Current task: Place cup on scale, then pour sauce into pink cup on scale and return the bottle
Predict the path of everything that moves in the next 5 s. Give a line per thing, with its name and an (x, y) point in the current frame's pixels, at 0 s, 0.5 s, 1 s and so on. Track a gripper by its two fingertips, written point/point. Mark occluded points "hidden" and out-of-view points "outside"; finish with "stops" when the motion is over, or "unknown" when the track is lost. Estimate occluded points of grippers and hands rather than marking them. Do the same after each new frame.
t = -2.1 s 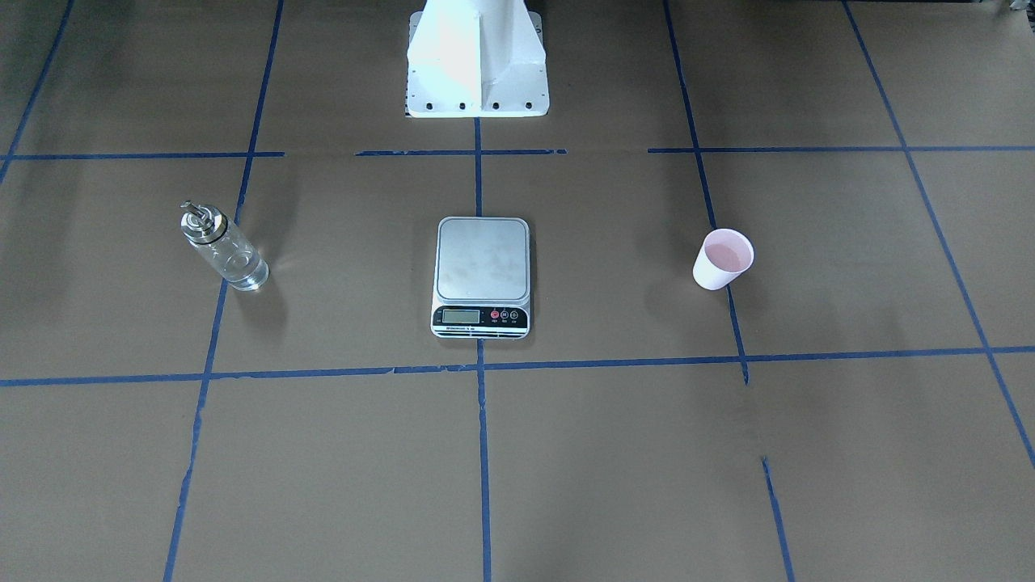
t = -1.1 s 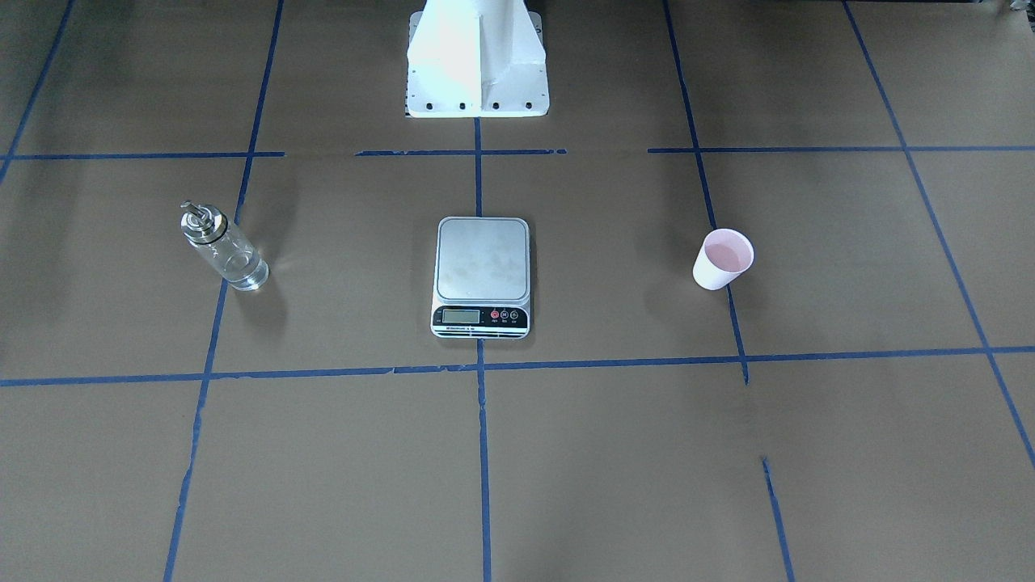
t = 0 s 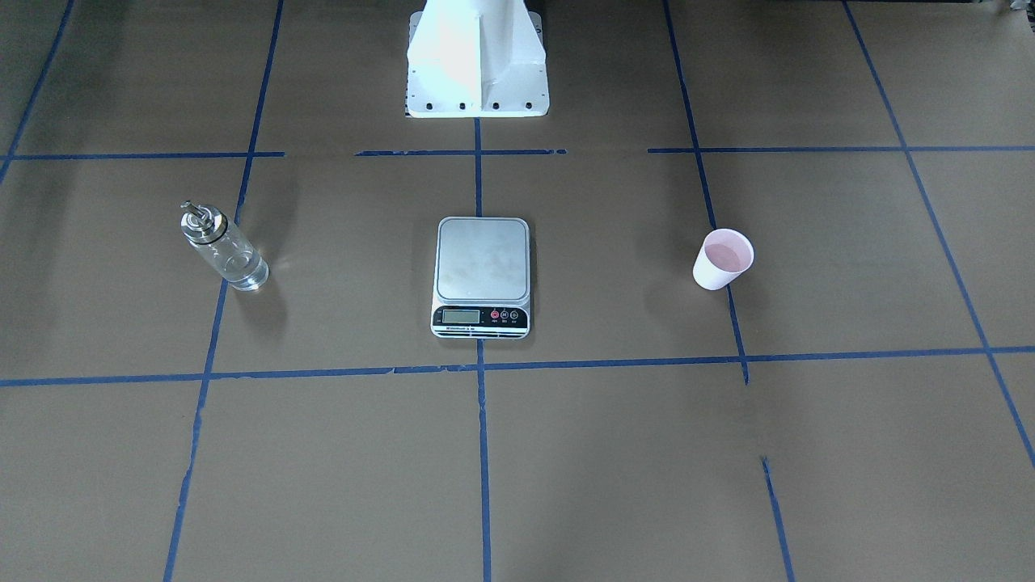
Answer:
pink cup: (723, 259) (723, 259) (723, 259) (723, 259) (723, 259) (723, 259) (710, 260) (685, 262) (658, 263) (587, 257) (516, 250)
robot's left gripper: outside outside/(1016, 105) (945, 198)/(885, 183) (841, 210)/(808, 207) (820, 220)/(789, 219) (803, 229)/(776, 229) (792, 232)/(779, 232) (776, 233)/(775, 233) (713, 240)/(712, 240) (568, 209)/(567, 209) (525, 221)/(524, 221)

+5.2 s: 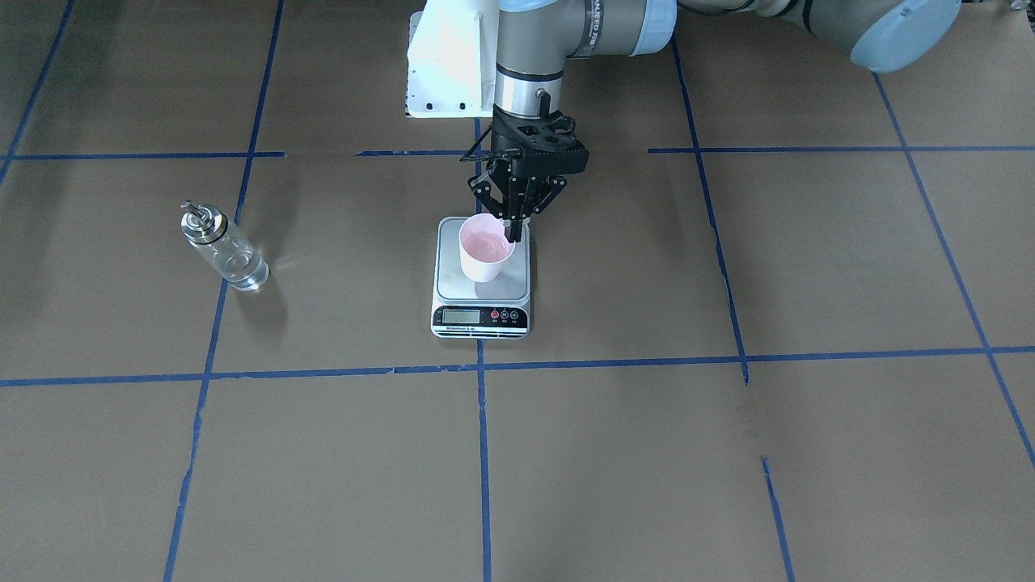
robot's left gripper: (529, 227)/(528, 227) (534, 227)/(533, 227) (539, 220)/(520, 223) (570, 193)/(515, 193) (697, 173)/(624, 163) (930, 195)/(840, 179) outside outside outside outside outside
robot's right gripper: outside outside outside outside outside outside (106, 130)/(50, 160) (175, 115)/(117, 142) (214, 143)/(151, 158) (249, 188)/(189, 201) (264, 227)/(206, 238)

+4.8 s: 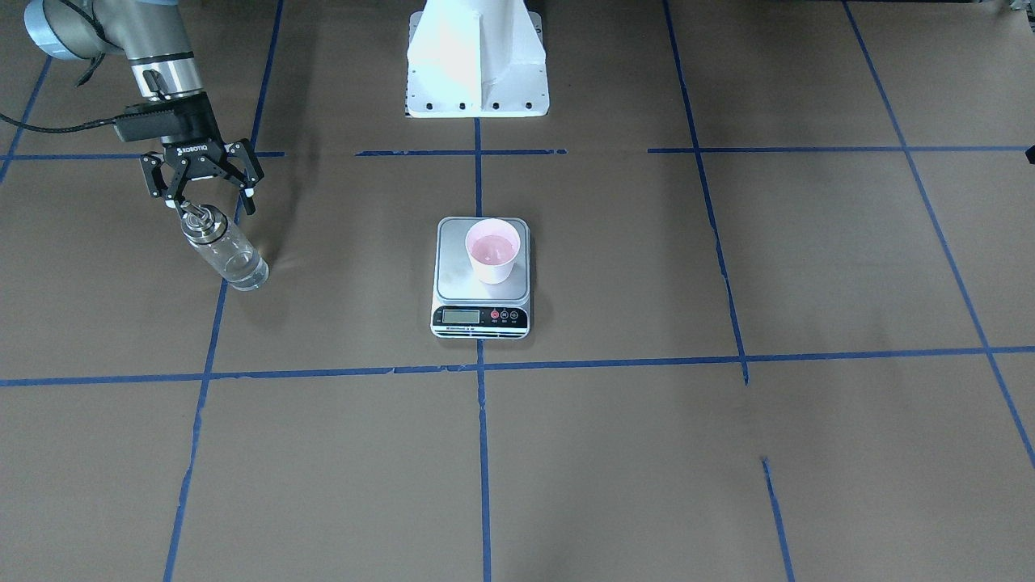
clear glass bottle with metal spout: (225, 247) (225, 247) (225, 247) (225, 247) (225, 247) (226, 248) (227, 249) (238, 250) (261, 253) (285, 255) (310, 255)
robot's right gripper: (257, 214)/(198, 225) (268, 244)/(210, 253) (265, 251)/(205, 259) (265, 253)/(205, 261) (270, 260)/(210, 267) (271, 262)/(210, 269) (274, 264)/(216, 271) (263, 271)/(220, 276) (269, 267)/(223, 274) (312, 269)/(264, 279) (352, 284)/(305, 293)

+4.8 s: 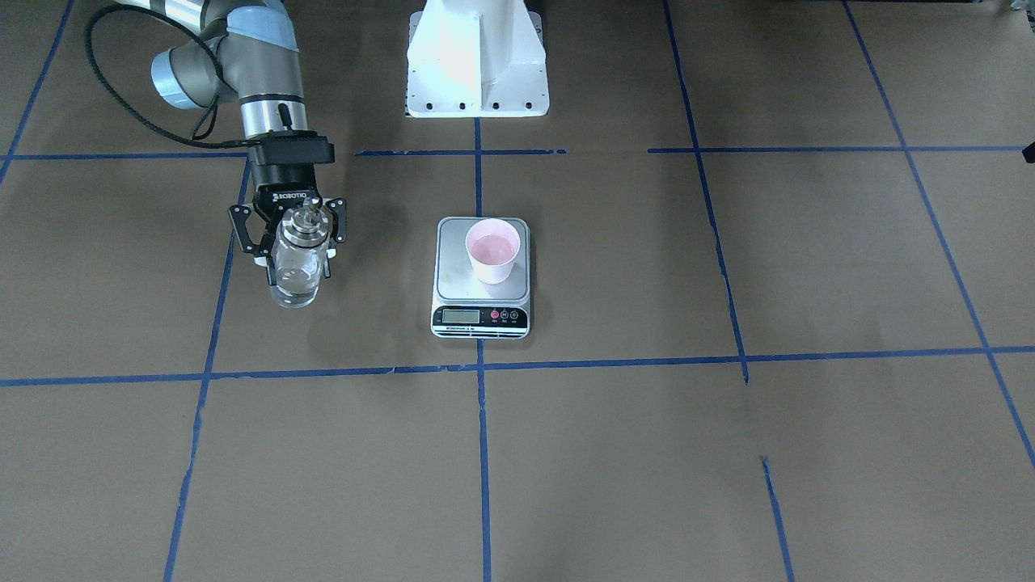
clear glass bottle with metal spout: (299, 257) (327, 252) (354, 246) (381, 241) stops
robot's right gripper: (334, 279)/(286, 288) (360, 286)/(316, 291) (373, 273)/(341, 272) (377, 263)/(363, 257) (380, 272)/(379, 266) (371, 273)/(382, 265) stops

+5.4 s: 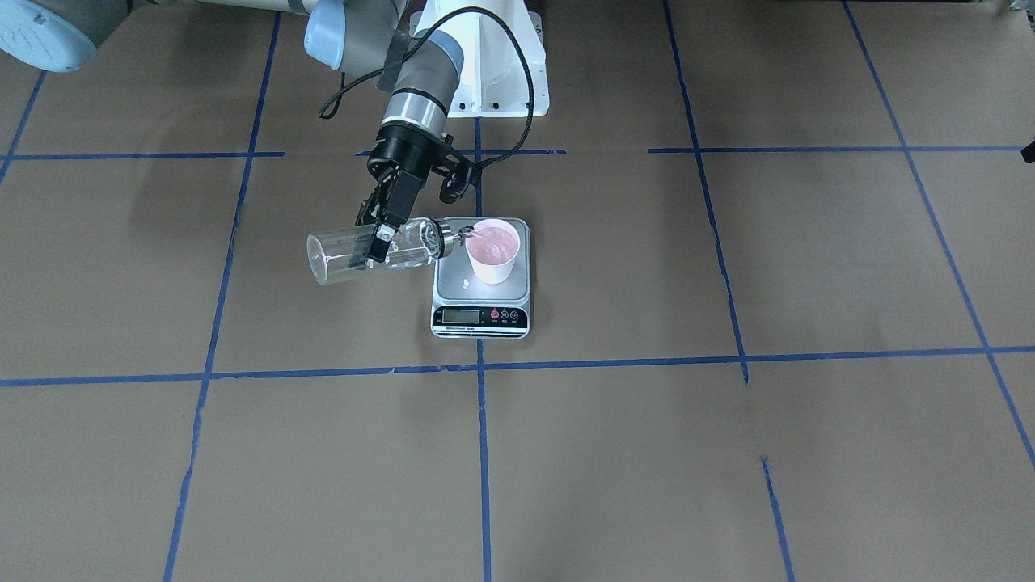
clear glass bottle with metal spout: (383, 249) (386, 247) (389, 247) (388, 234) (385, 217) (382, 201) (340, 203) (287, 211) (260, 228) (237, 246) (214, 264)
robot's right gripper: (367, 271)/(383, 262) (371, 270)/(385, 261) (386, 274)/(384, 263) (416, 269)/(392, 263) (434, 235)/(394, 234) (425, 225)/(372, 232) (386, 223)/(331, 232) (327, 236)/(274, 246) (295, 256)/(247, 266) (272, 284)/(227, 292) (253, 291)/(208, 298)

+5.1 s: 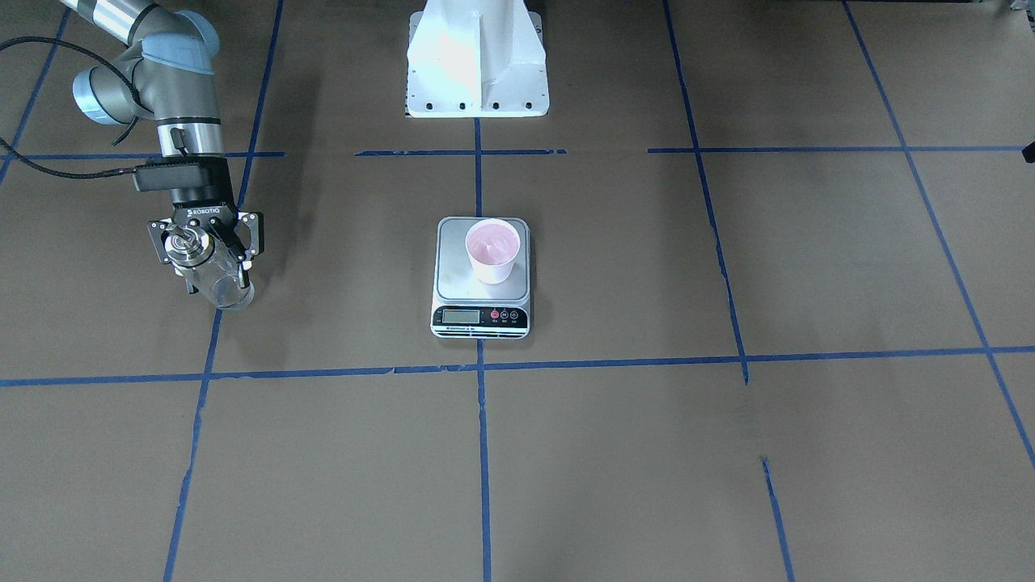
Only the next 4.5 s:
robot's right gripper: (254, 291)/(209, 298) (260, 289)/(215, 296) (264, 287)/(215, 294) (270, 280)/(206, 291) (270, 277)/(207, 288) (271, 267)/(209, 278) (255, 251)/(194, 264) (201, 237)/(140, 253) (113, 265)/(43, 285) outside

